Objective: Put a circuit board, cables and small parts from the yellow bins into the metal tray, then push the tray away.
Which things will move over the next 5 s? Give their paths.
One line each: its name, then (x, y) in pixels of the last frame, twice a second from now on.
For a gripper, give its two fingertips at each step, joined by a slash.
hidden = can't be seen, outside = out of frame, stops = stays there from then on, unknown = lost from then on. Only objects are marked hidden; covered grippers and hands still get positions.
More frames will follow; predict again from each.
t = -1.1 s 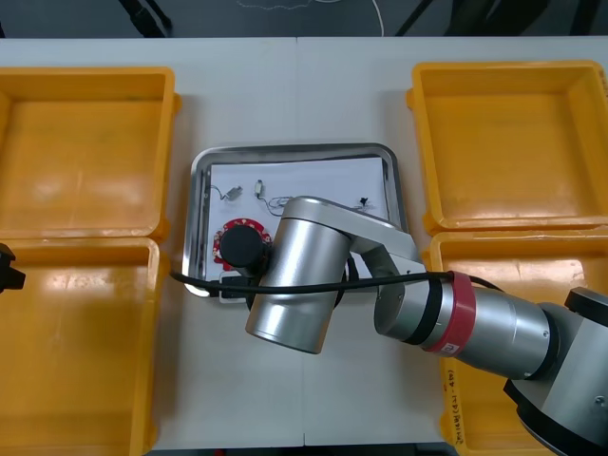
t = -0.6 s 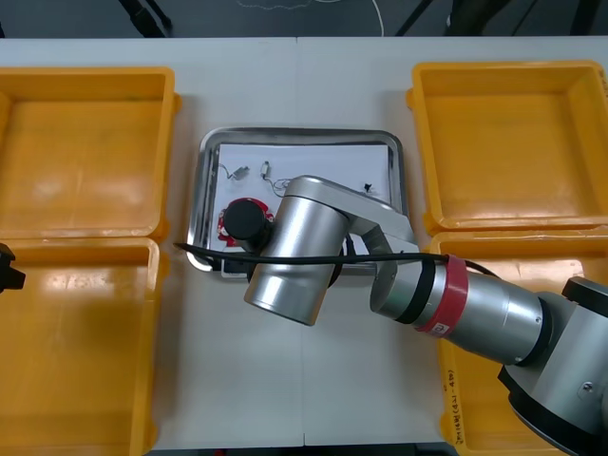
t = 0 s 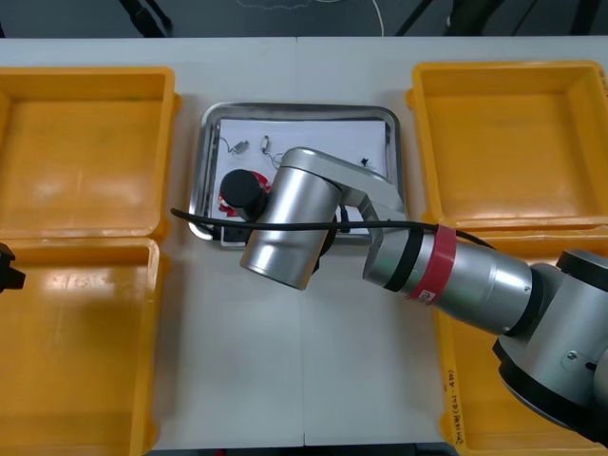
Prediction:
metal tray with white liner: (296, 172) (296, 150) (298, 130) (297, 115) (297, 104) (298, 98) stops
red circuit board: (246, 195) (245, 175) (248, 154) (248, 139) (249, 128) (250, 123) stops
small grey part with wire: (237, 147) (235, 129) (240, 109) (238, 96) (238, 85) (238, 79) stops
grey cable with connectors: (313, 160) (310, 140) (313, 121) (311, 107) (311, 96) (311, 89) stops
robot's right gripper: (293, 245)/(293, 237) (294, 220)/(294, 213) (296, 198)/(296, 190) (293, 181)/(294, 174) (294, 168)/(294, 161) (294, 160)/(294, 154) (294, 168)/(294, 143) (300, 162)/(299, 133) (301, 147)/(301, 116) (308, 171)/(314, 137) (331, 220)/(349, 190)

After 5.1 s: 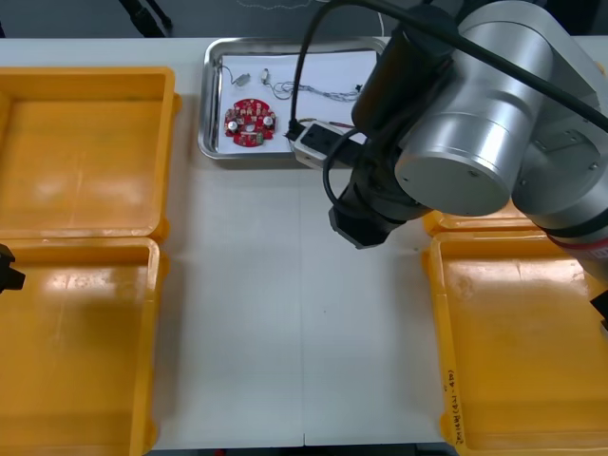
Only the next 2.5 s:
robot's right gripper: (343, 230)/(362, 201) (410, 255)/(440, 238) (474, 272)/(508, 264) (504, 289)/(541, 285) (508, 283)/(544, 281) (520, 277)/(555, 274)

